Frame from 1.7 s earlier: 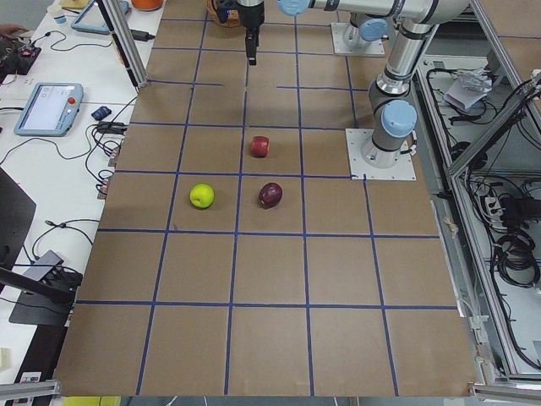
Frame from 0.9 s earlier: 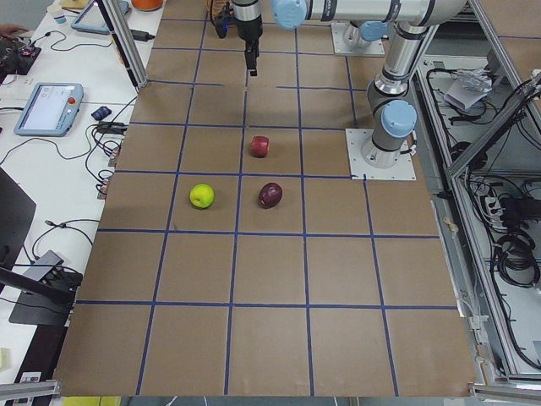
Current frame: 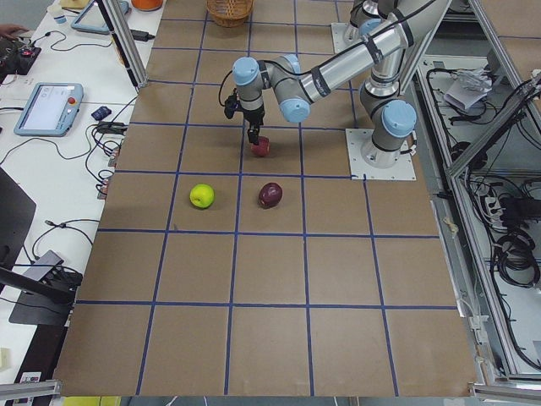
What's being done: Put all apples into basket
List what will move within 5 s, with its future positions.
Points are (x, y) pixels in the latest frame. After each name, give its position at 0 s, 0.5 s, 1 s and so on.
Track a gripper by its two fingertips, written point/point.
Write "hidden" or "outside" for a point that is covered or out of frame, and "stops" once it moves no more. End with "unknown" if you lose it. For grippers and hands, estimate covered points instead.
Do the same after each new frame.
red apple: (260, 146) (260, 146) (260, 146) (257, 128) (255, 105) (252, 81) stops
robot's left gripper: (257, 145)/(261, 126) (259, 153)/(262, 135) (257, 155)/(260, 139) (254, 130)/(255, 116) (253, 89)/(252, 74) (254, 87)/(253, 73) (248, 85)/(248, 68) (239, 96)/(240, 78) (244, 138)/(245, 121) (262, 185)/(257, 165) (270, 197)/(262, 177)
robot's right gripper: outside outside outside outside outside outside outside (250, 1)/outside (244, 50)/(247, 38) (249, 74)/(251, 61) (249, 84)/(251, 71)

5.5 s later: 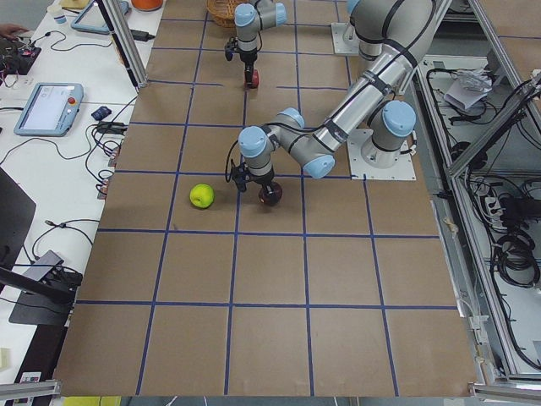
red apple: (251, 79) (243, 59) (235, 38) (232, 13) hidden hidden hidden hidden hidden hidden hidden
dark purple-red apple: (270, 195) (265, 179) (260, 164) (251, 121) (246, 90) (244, 80) (241, 76) stops
robot's left gripper: (273, 201)/(265, 182) (271, 200)/(265, 184) (263, 177)/(259, 161) (248, 125)/(245, 110) (246, 94)/(242, 80) (247, 85)/(242, 72) (242, 82)/(236, 66) (226, 98)/(222, 79) (221, 160)/(224, 139) (211, 201)/(219, 181) (200, 203)/(209, 183)
robot's right gripper: (251, 87)/(252, 74) (248, 85)/(250, 73) (233, 49)/(237, 40) (229, 15)/(232, 6) outside outside outside outside (237, 14)/(237, 5) (233, 43)/(236, 33) (236, 64)/(241, 54)

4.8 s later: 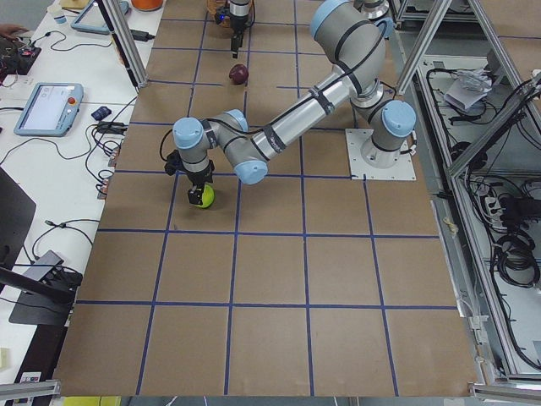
dark purple-red apple: (238, 74) (238, 74) (238, 74) (238, 72) (234, 43) (229, 15) hidden hidden hidden hidden hidden
green apple: (202, 195) (202, 195) (202, 190) (202, 183) (209, 146) (216, 109) (224, 96) (232, 86) (238, 78) stops
robot's left gripper: (201, 203)/(210, 183) (200, 205)/(209, 185) (200, 204)/(208, 185) (200, 191)/(207, 175) (206, 164)/(213, 149) (214, 118)/(217, 105) (229, 83)/(229, 71) (238, 80)/(236, 69) (238, 78)/(236, 64) (230, 76)/(231, 60) (242, 73)/(244, 55)
robot's right gripper: (236, 59)/(240, 49) (238, 72)/(242, 62) (240, 79)/(243, 67) (239, 82)/(241, 71) (235, 66)/(237, 55) (230, 24)/(231, 14) (230, 3)/outside (231, 1)/outside (233, 0)/outside (232, 6)/outside (228, 31)/(231, 20)

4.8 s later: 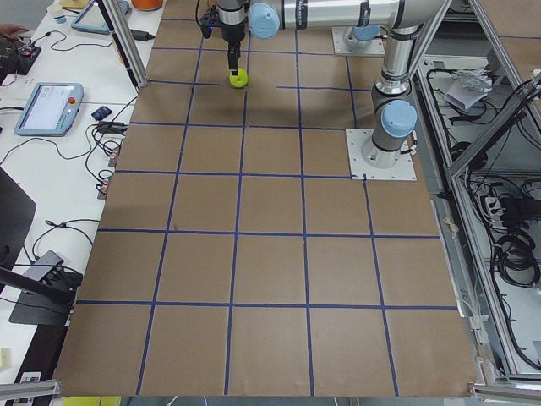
green apple: (238, 78) (238, 78) (238, 78) (238, 76) (236, 71) (233, 40) (230, 14) (232, 13) (233, 11) hidden hidden
robot's left gripper: (236, 75)/(239, 58) (247, 69)/(249, 51) (252, 69)/(253, 52) stops
robot's right gripper: (229, 22)/(230, 11) (227, 48)/(233, 39) (232, 75)/(236, 64) (237, 84)/(238, 74) (237, 83)/(238, 74) (227, 44)/(229, 36) (227, 10)/(226, 1) (233, 7)/outside (235, 1)/outside outside outside

